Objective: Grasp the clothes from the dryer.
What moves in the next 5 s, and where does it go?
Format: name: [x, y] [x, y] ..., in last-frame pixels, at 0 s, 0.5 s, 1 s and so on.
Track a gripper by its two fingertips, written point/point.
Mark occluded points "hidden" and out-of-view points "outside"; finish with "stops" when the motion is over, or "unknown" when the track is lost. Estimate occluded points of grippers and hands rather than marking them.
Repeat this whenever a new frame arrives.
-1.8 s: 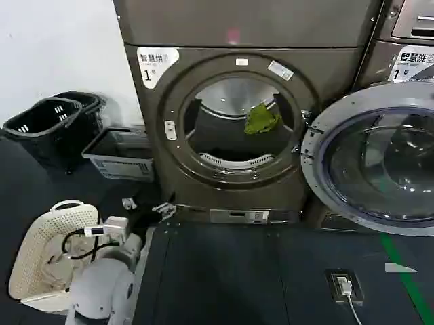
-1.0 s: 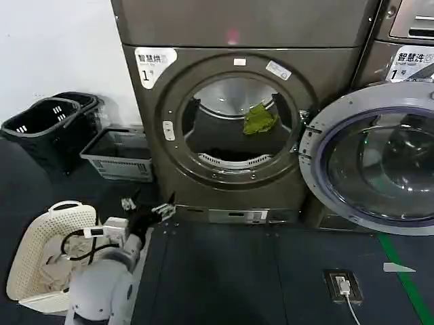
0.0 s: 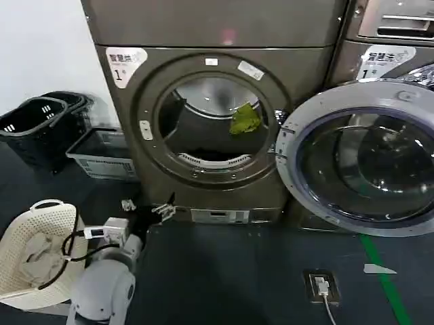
green cloth: [245, 120] [236, 120] [231, 120] [227, 121] [228, 124] [225, 127] [226, 131] [225, 135] [225, 139] [223, 146] [221, 152]

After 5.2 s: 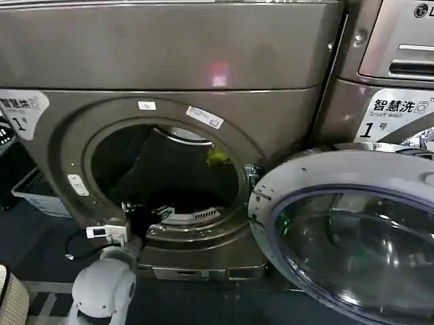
green cloth: [220, 154] [219, 162] [215, 170] [214, 171] [213, 172] [212, 173] [212, 173] [212, 173] [211, 174] [209, 176] [204, 179]
black two-finger gripper: [140, 190]/[172, 194] [140, 190]/[172, 194] [140, 190]/[173, 194] [138, 183]/[170, 188] [136, 177]/[167, 183] [137, 168]/[165, 178] [167, 162]/[178, 182] [187, 169]/[192, 189] [191, 175]/[193, 192] [190, 180]/[191, 190] [187, 179]/[189, 183]

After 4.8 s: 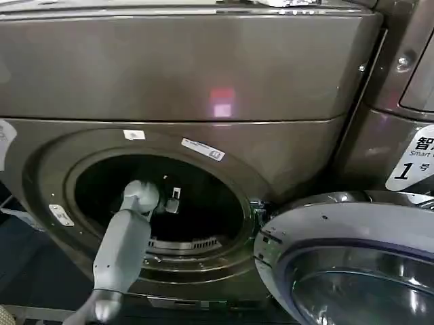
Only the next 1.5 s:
green cloth: [207, 177] [200, 181] [190, 183] [176, 184]
black two-finger gripper: [189, 182]/[191, 186] [184, 175]/[186, 178] [173, 169]/[176, 171] [155, 165]/[158, 166]

